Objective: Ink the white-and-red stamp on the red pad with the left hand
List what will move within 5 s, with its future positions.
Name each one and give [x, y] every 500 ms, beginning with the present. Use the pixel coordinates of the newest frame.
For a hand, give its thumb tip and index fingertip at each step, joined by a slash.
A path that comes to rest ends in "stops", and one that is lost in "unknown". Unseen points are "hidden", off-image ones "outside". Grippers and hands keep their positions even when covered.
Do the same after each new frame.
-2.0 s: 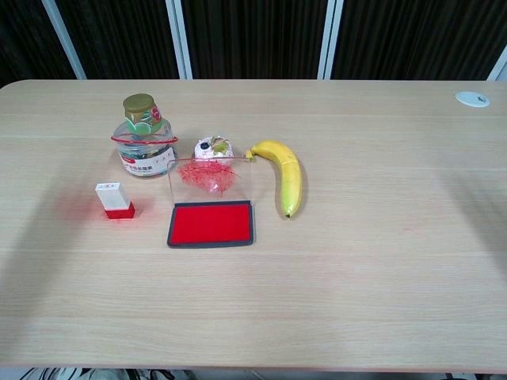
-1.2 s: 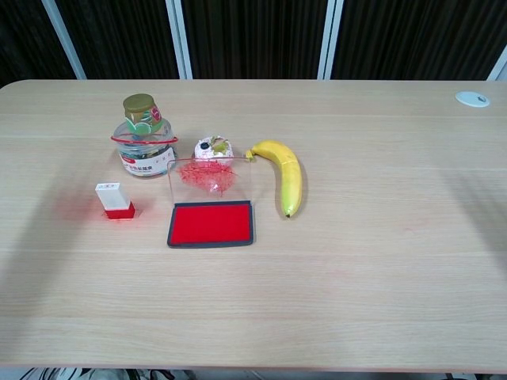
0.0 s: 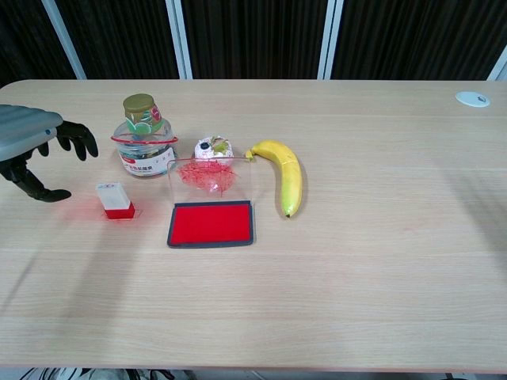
white-and-red stamp: [116, 201] [116, 201] [116, 201] [115, 202] [116, 202] [132, 191] [164, 191] [190, 200] [196, 207] stops
left robot hand: [69, 194]/[95, 154] [100, 200]/[120, 173] [107, 208]/[124, 187] [112, 208]/[125, 193] [113, 203]/[124, 194] [130, 192]/[141, 182] [163, 192]/[174, 183] [191, 200]/[202, 192] [197, 208]/[208, 199] [199, 212]/[210, 203] [198, 215]/[208, 204]

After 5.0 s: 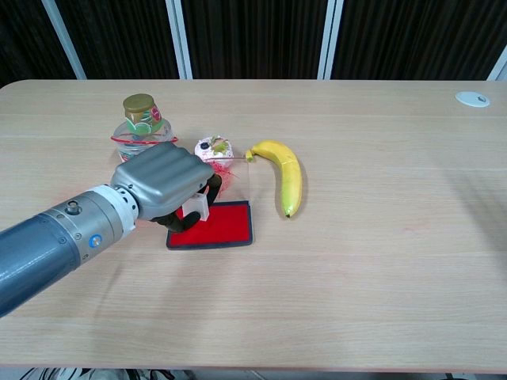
white-and-red stamp: [196, 211] [200, 203] [196, 211] [194, 213] [193, 187] [116, 177] [108, 181] [122, 196] [124, 197] [120, 198] [115, 199]
left robot hand: [198, 215]/[208, 204] [203, 205]/[212, 196] [199, 215]/[209, 206] [197, 218]/[207, 208] [196, 191]/[204, 181] [119, 181]/[128, 173] [111, 185]/[120, 176] [124, 198]/[133, 190] [127, 200]/[135, 192] [122, 202]/[130, 194] [118, 203]/[125, 195]

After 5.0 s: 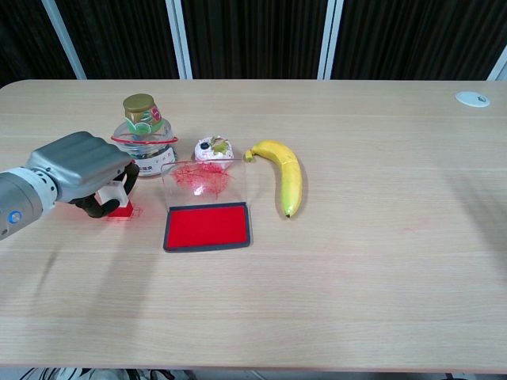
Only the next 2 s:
left robot hand: [117, 203]/[125, 195] [110, 215]/[122, 198] [100, 215]/[130, 175] [88, 207]/[128, 144] outside

